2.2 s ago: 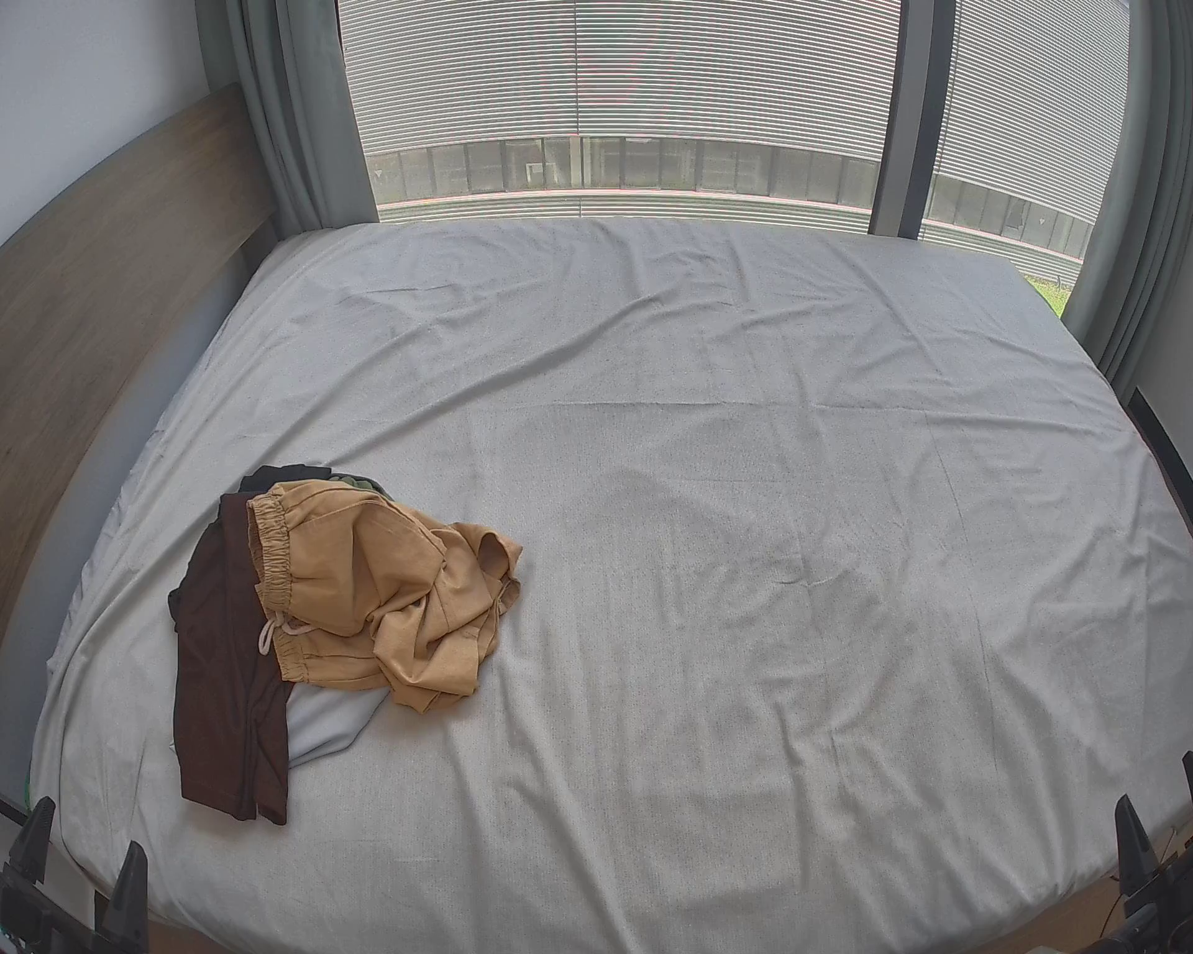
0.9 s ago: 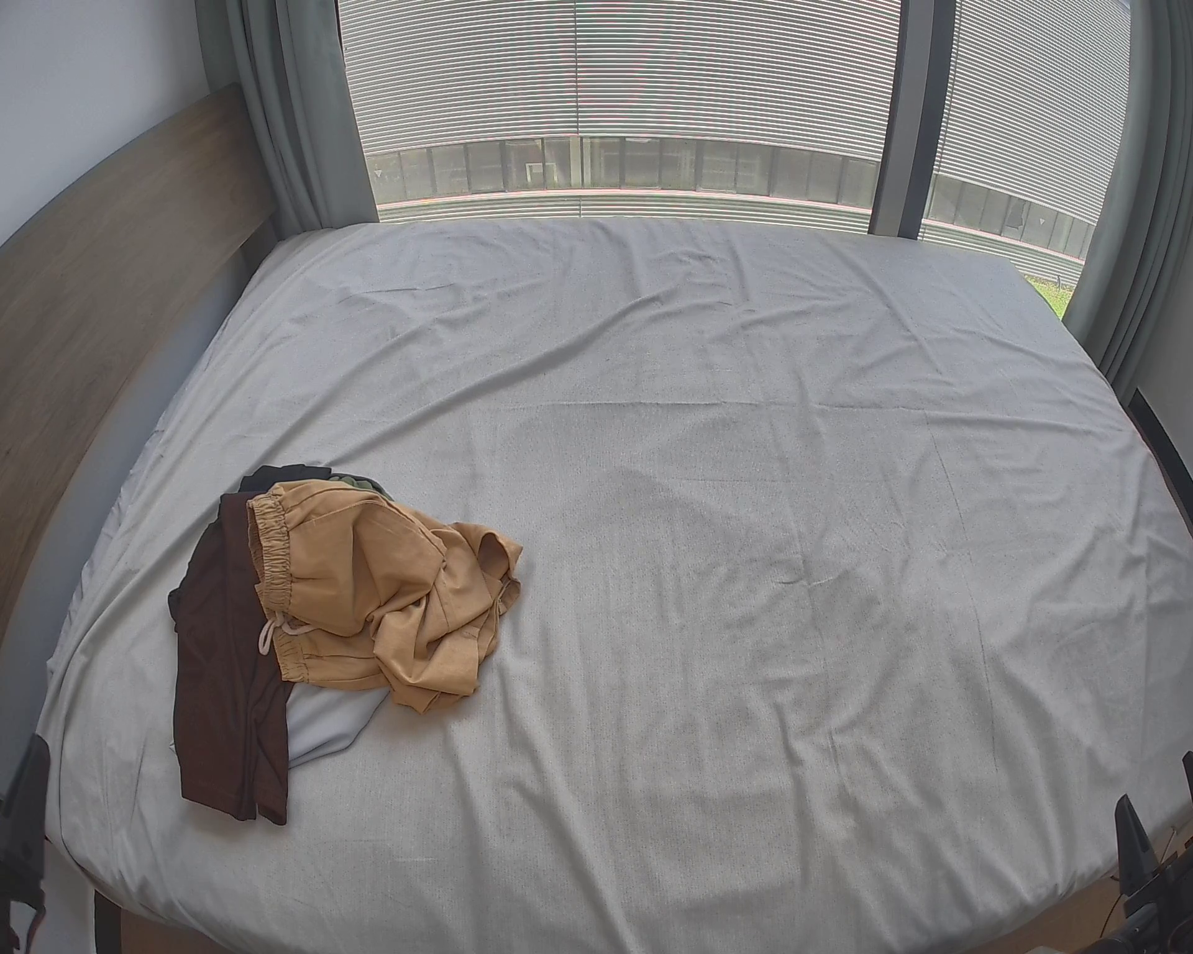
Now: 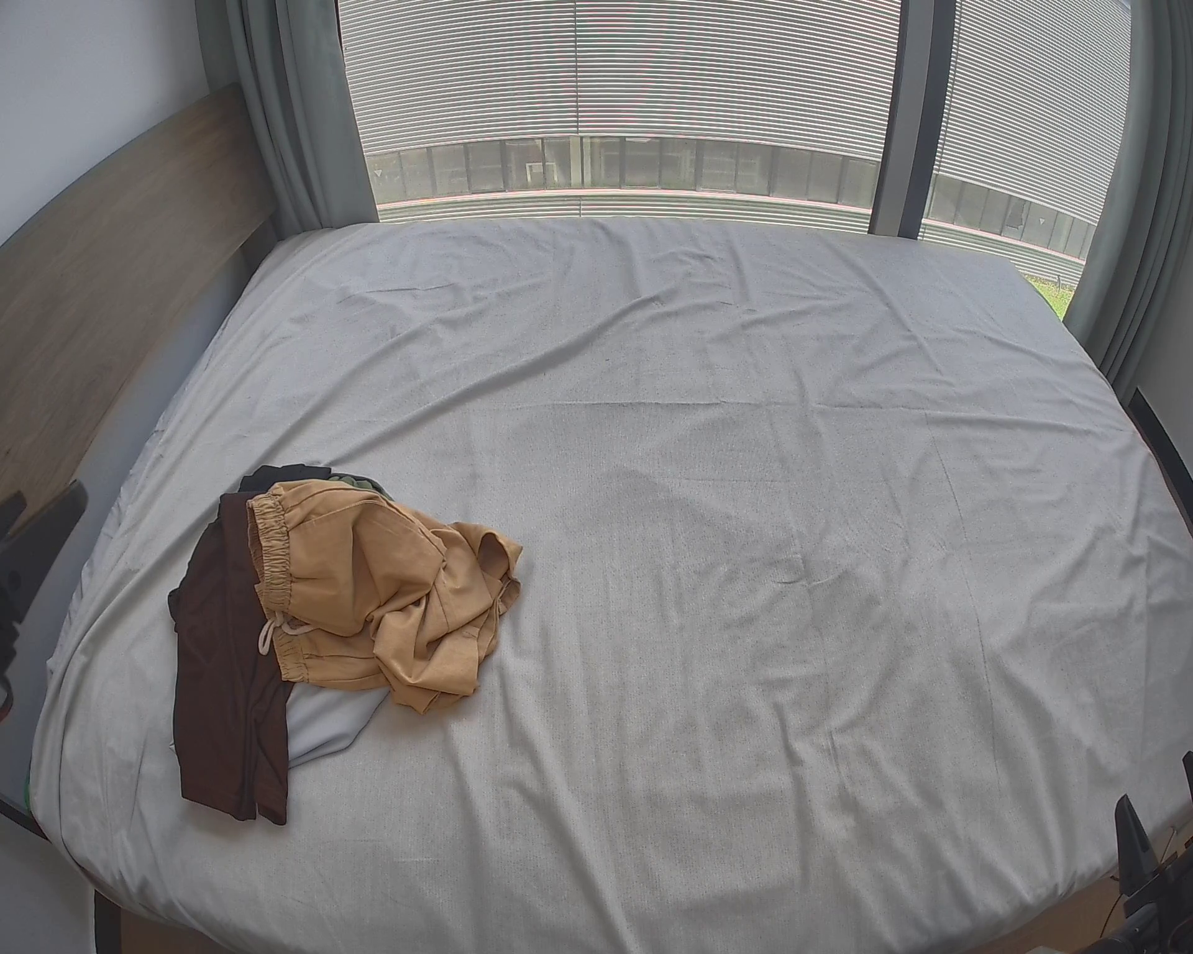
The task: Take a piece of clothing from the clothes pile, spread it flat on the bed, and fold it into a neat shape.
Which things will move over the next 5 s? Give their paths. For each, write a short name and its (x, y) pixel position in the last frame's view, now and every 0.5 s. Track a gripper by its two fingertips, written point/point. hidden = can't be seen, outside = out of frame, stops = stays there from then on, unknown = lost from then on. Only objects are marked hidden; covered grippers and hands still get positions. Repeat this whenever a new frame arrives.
robot's left gripper: (21, 492)/(76, 486) (124, 458)/(196, 441) (185, 473)/(257, 445) (202, 495)/(271, 465) (210, 518)/(272, 487) (232, 539)/(289, 502) (249, 551)/(303, 512) (266, 542)/(319, 505) (283, 533)/(333, 494) (310, 509)/(313, 507) (349, 452)/(352, 449)

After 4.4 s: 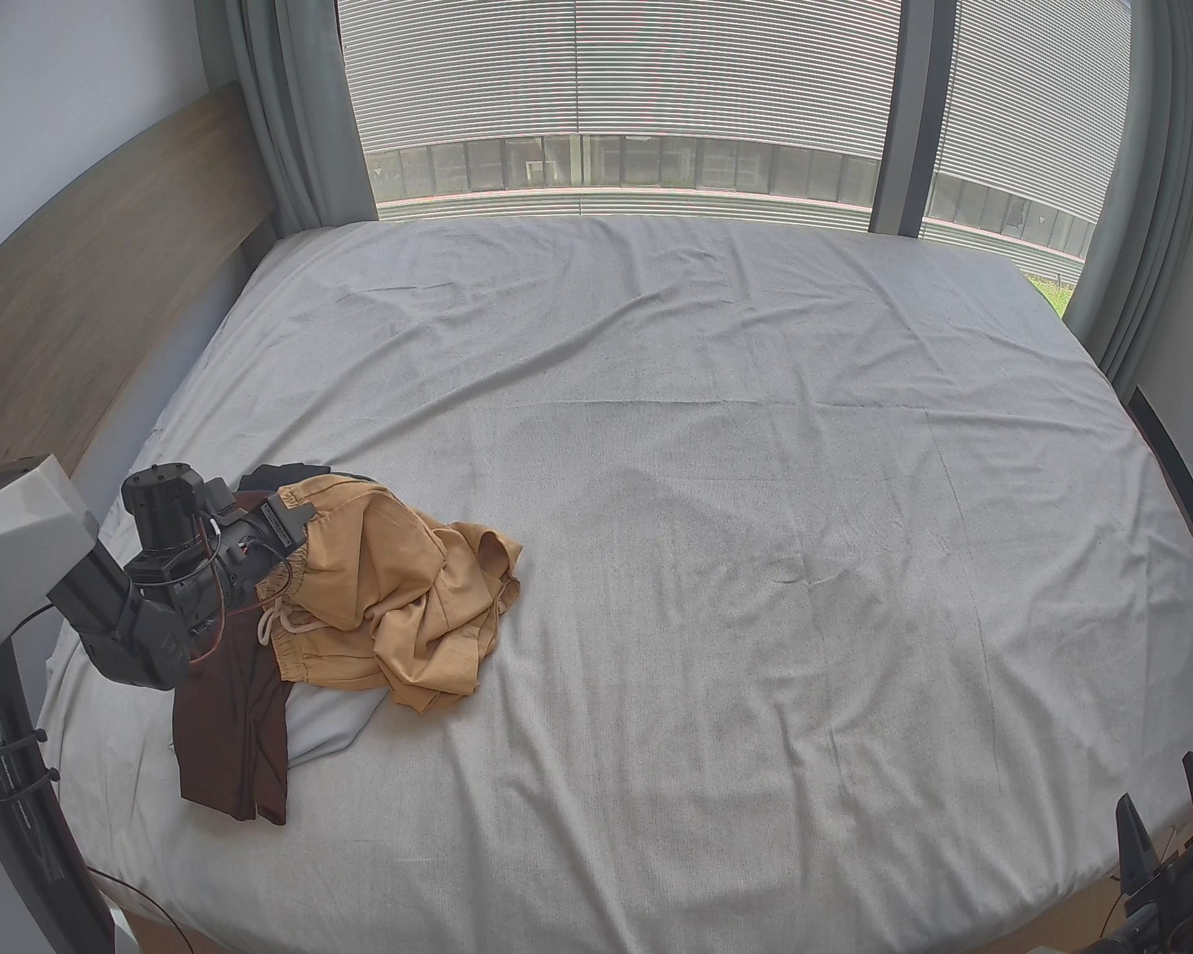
tan drawstring shorts: (380, 591) (391, 579) (402, 567) (431, 557) (492, 550) (613, 516) (623, 510) (654, 490) (686, 453) (621, 498) (608, 525)
robot's left gripper: (307, 510)/(311, 508) (340, 462)/(343, 460) (381, 421)/(385, 419) (445, 419)/(449, 416) (519, 380)/(523, 376) (548, 255)/(550, 249) (605, 199)/(608, 191) (665, 117)/(665, 107) (677, 33)/(674, 21) (570, 148)/(569, 138) (584, 274)/(586, 268)

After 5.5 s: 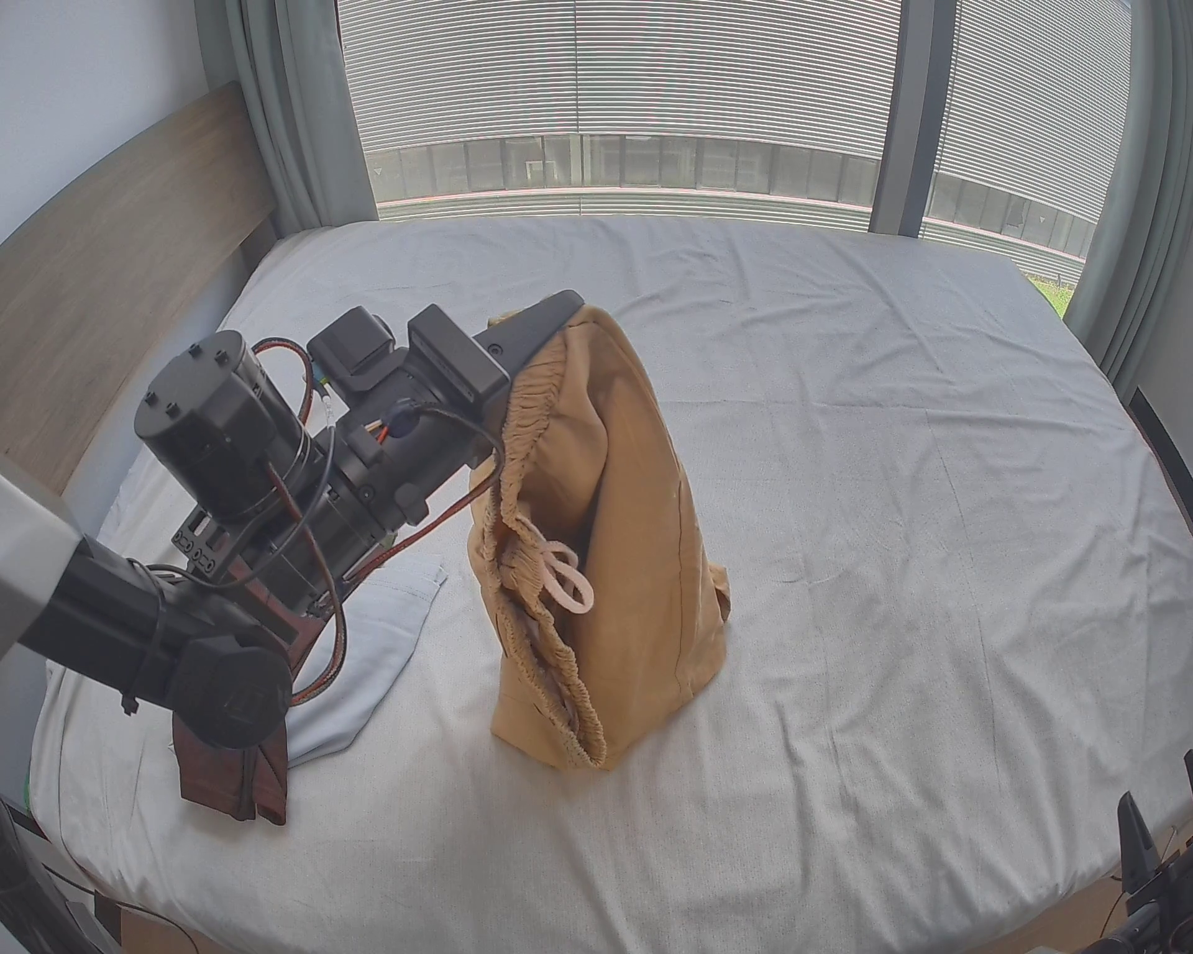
tan drawstring shorts: (595, 552) (590, 550) (587, 552) (582, 550) (569, 547) (562, 546) (557, 546) (555, 545) (554, 544) (556, 545) (564, 561)
robot's left gripper: (570, 303)/(573, 297) (552, 301)/(554, 296) (535, 305)/(537, 301) (512, 300)/(514, 296) (475, 292)/(477, 288) (458, 294)/(460, 290) (440, 299)/(442, 296) (438, 302)/(440, 298) (438, 297)/(439, 294) (439, 296)/(441, 293) (442, 325)/(444, 321)
robot's right gripper: (1130, 790)/(1190, 750) outside (1061, 566)/(1099, 559) (853, 593)/(913, 604) (739, 618)/(807, 634) (663, 650)/(731, 673) (632, 655)/(698, 683) (619, 645)/(682, 676) (615, 647)/(676, 679) (653, 662)/(657, 664) (719, 628)/(723, 629)

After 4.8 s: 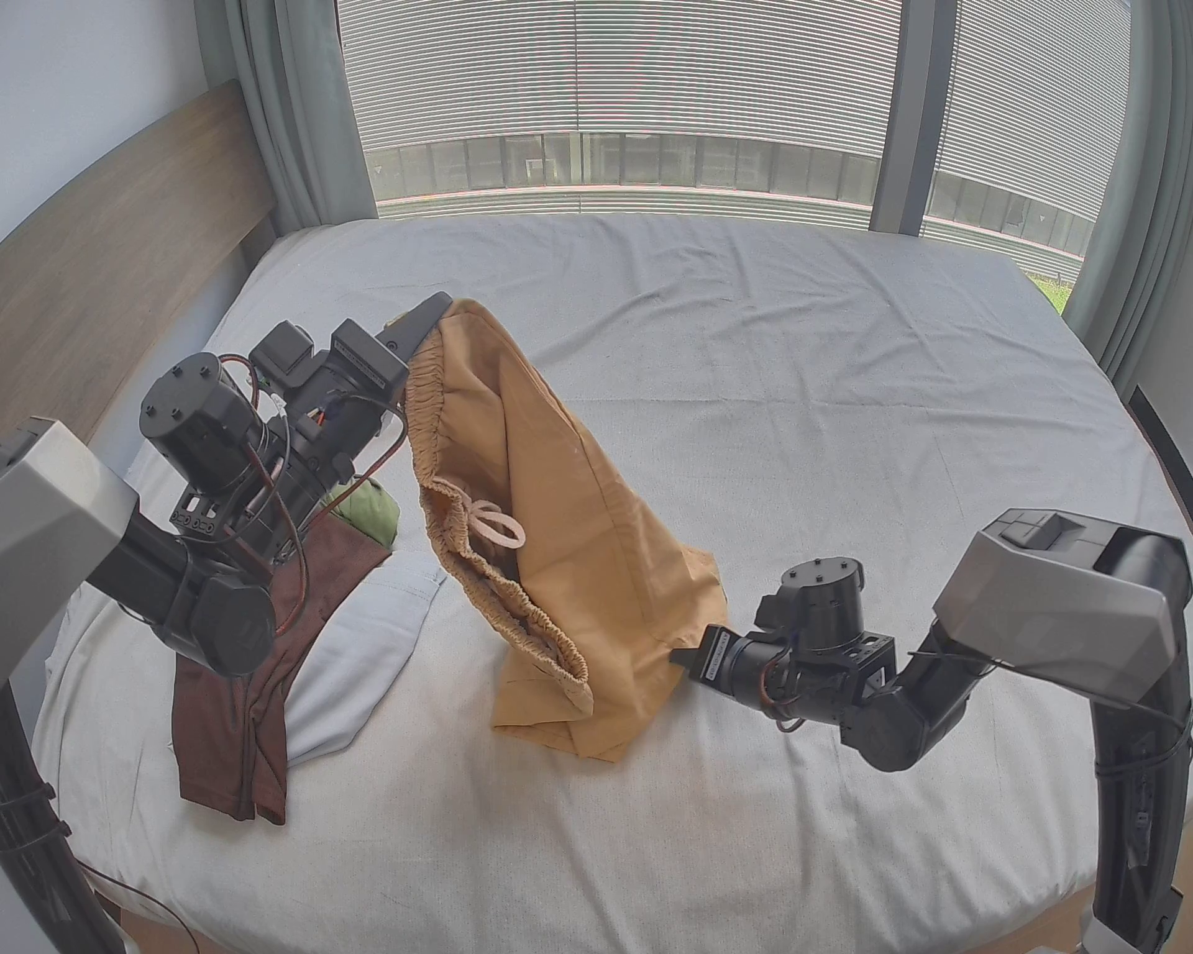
tan drawstring shorts: (557, 546) (571, 578) (576, 592) (577, 598) (576, 597) (575, 594) stops
robot's left gripper: (440, 302)/(442, 299) (443, 367)/(445, 364) (449, 426)/(452, 424) (452, 424)/(454, 421) (449, 420)/(451, 417) (447, 416)/(449, 414) (444, 411)/(447, 408) stops
robot's right gripper: (673, 650)/(676, 652) (768, 613)/(772, 615) (781, 609)/(784, 610) (736, 606)/(789, 625) (723, 597)/(779, 614) (721, 571)/(775, 590) (700, 594)/(757, 610) (715, 571)/(772, 588) (700, 589)/(757, 605) (703, 574)/(753, 602) (713, 581)/(732, 591)

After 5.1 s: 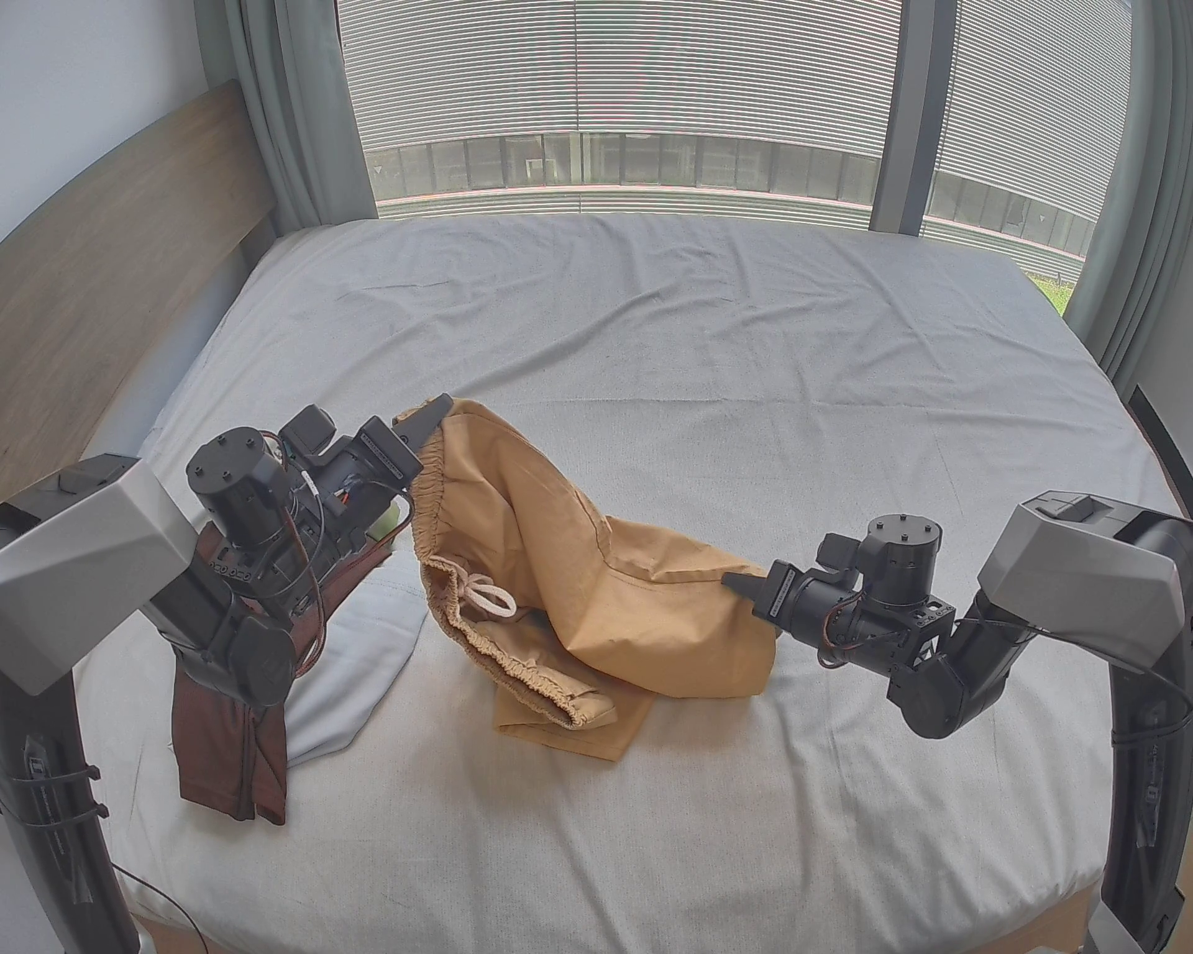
tan drawstring shorts: (570, 585) (582, 559) (600, 540) (612, 540) (616, 528) (620, 512) (624, 497) (622, 495) (619, 492) (608, 494) (583, 505)
robot's left gripper: (443, 402)/(445, 400) (458, 374)/(461, 371) (458, 356)/(460, 353) (452, 386)/(455, 384) (422, 375)/(425, 373) (403, 353)/(406, 351) (391, 344)/(393, 342) (380, 341)/(383, 340) (377, 334)/(380, 333) stops
robot's right gripper: (726, 573)/(729, 575) (746, 514)/(747, 516) (790, 451)/(791, 452) (826, 418)/(827, 420) (861, 386)/(863, 388) (886, 363)/(887, 365) (910, 343)/(912, 346) (919, 342)/(920, 345) (916, 346)/(916, 348) (893, 348)/(894, 350) (854, 356)/(856, 358)

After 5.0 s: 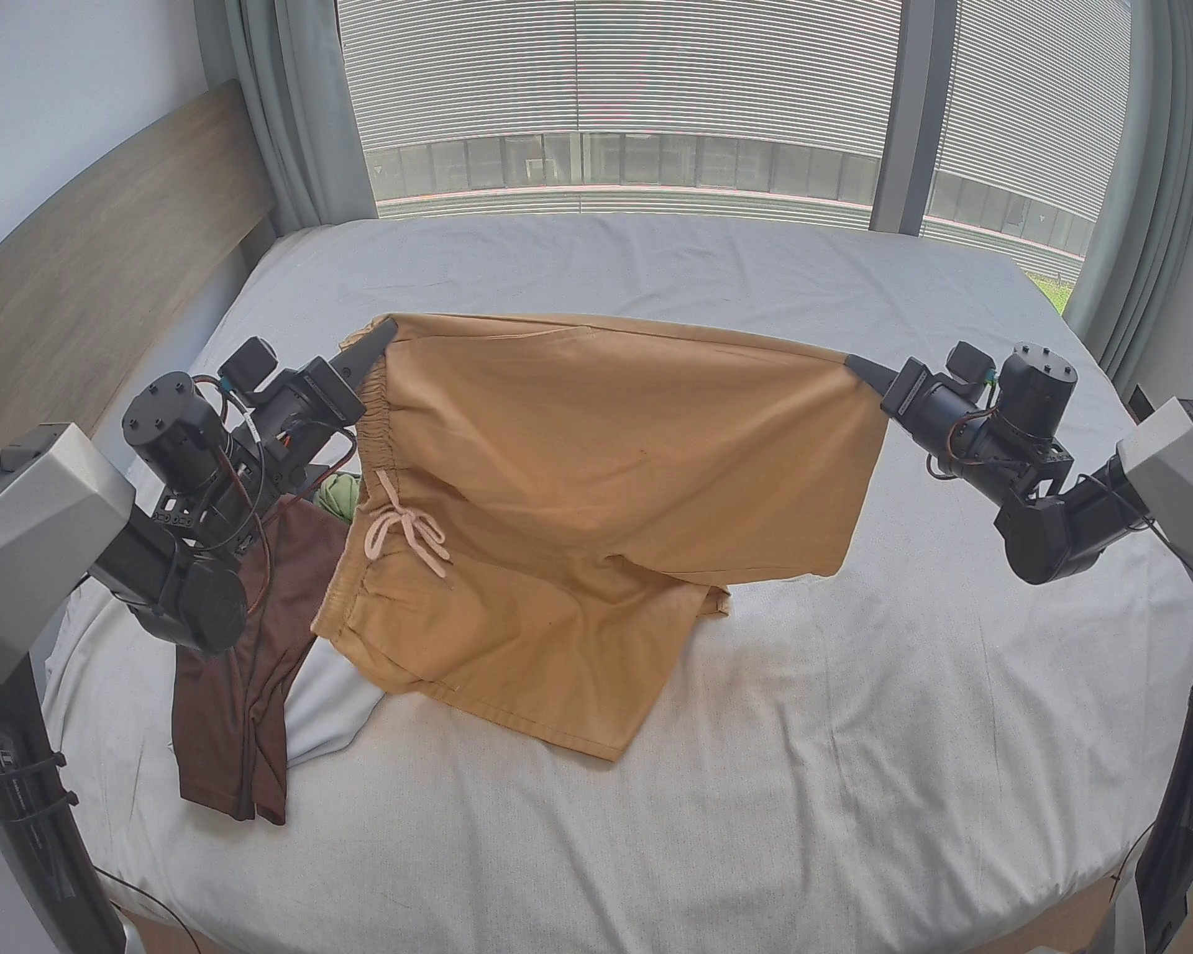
tan drawstring shorts: (583, 505) (580, 515) (576, 517) (573, 517) (560, 532) (541, 556) (541, 563) stops
robot's left gripper: (383, 326)/(385, 325) (406, 346)/(409, 345) (415, 341)/(418, 340) (407, 335)/(409, 334) (399, 343)/(424, 329) (389, 356)/(433, 324) (366, 381)/(418, 344) (350, 390)/(405, 354) (364, 430)/(416, 410) stops
robot's right gripper: (854, 356)/(856, 358) (829, 361)/(831, 363) (811, 360)/(813, 362) (804, 368)/(806, 369) (797, 367)/(809, 376) (787, 367)/(827, 394) (767, 490)/(817, 503) (762, 551)/(815, 553) (733, 597)/(790, 583) (704, 609)/(761, 592) (717, 606)/(730, 602)

